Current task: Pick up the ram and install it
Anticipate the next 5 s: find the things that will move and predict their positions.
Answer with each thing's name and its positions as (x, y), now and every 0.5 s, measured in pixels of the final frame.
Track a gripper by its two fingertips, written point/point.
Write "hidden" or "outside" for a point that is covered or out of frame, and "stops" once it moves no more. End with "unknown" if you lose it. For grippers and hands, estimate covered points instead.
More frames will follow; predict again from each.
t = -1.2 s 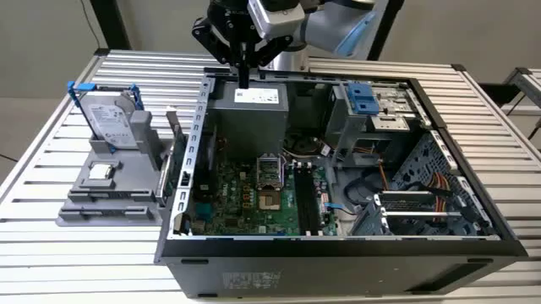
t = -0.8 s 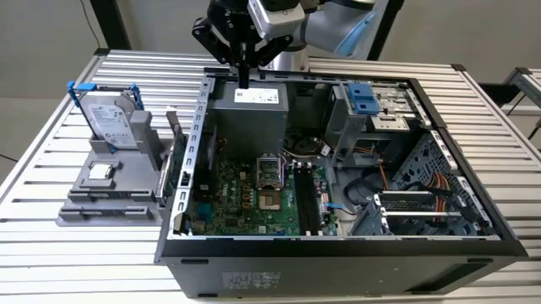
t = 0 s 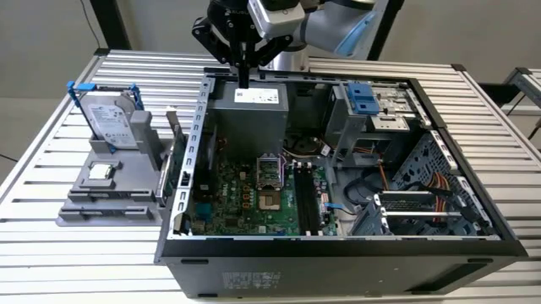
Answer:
gripper: (245, 85)/(245, 85) (243, 85)/(243, 85) (241, 85)/(241, 85) (240, 85)/(240, 85) (239, 85)/(239, 85) (238, 85)/(238, 85) (236, 85)/(236, 85) (235, 85)/(235, 85) (233, 84)/(233, 84) stops

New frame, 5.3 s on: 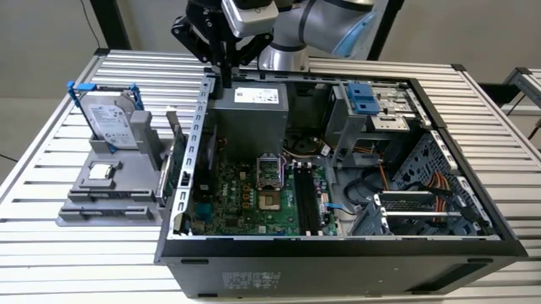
gripper: (228, 84)/(228, 84) (227, 84)/(227, 84) (226, 84)/(226, 84) (224, 84)/(224, 84) (223, 84)/(223, 84) (222, 84)/(222, 84) (220, 84)/(220, 84) (218, 84)/(218, 84) (216, 84)/(216, 84) (214, 84)/(214, 84) (210, 84)/(210, 84)

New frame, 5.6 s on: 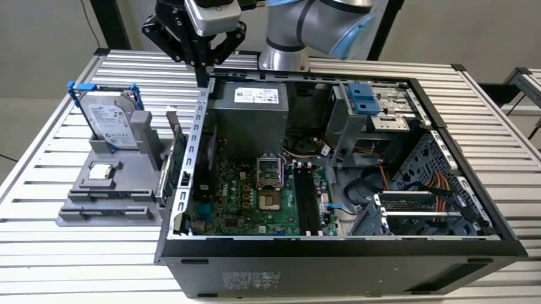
gripper: (205, 84)/(205, 84) (201, 83)/(201, 83) (197, 83)/(197, 83) (193, 83)/(193, 83) (190, 83)/(190, 83) (186, 83)/(186, 83) (182, 83)/(182, 83) (178, 83)/(178, 83) (174, 83)/(174, 83) (171, 83)/(171, 83) (168, 83)/(168, 83)

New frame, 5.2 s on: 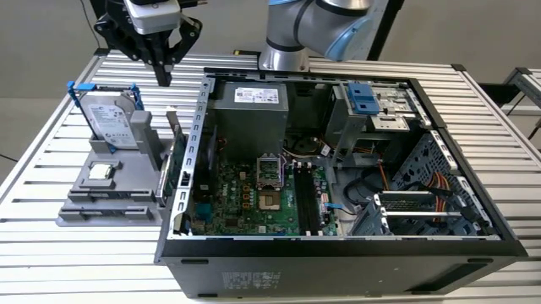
gripper: (166, 82)/(166, 82) (163, 82)/(163, 82) (160, 82)/(160, 82) (157, 82)/(157, 82) (154, 82)/(154, 82) (150, 82)/(150, 82) (147, 82)/(147, 82) (143, 82)/(143, 82) (140, 82)/(140, 82) (137, 82)/(137, 82) (134, 82)/(134, 82)

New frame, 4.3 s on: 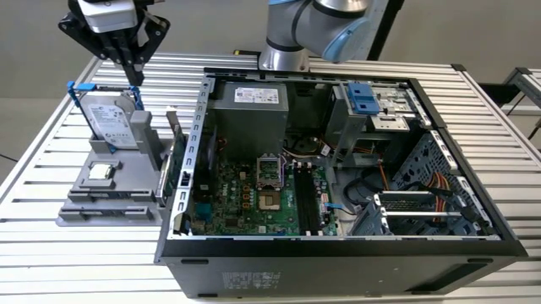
gripper: (138, 82)/(138, 82) (135, 82)/(135, 82) (132, 81)/(132, 81) (130, 81)/(130, 81) (128, 81)/(128, 81) (124, 81)/(124, 81) (121, 81)/(121, 81) (116, 81)/(116, 81) (112, 81)/(112, 81) (108, 81)/(108, 81) (105, 81)/(105, 81)

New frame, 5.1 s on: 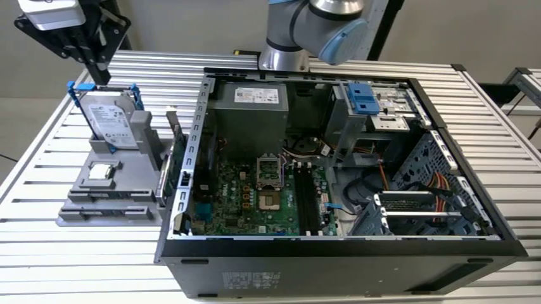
gripper: (104, 81)/(104, 81) (101, 81)/(101, 81) (97, 80)/(97, 80) (94, 80)/(94, 80) (91, 80)/(91, 80) (88, 80)/(88, 80) stops

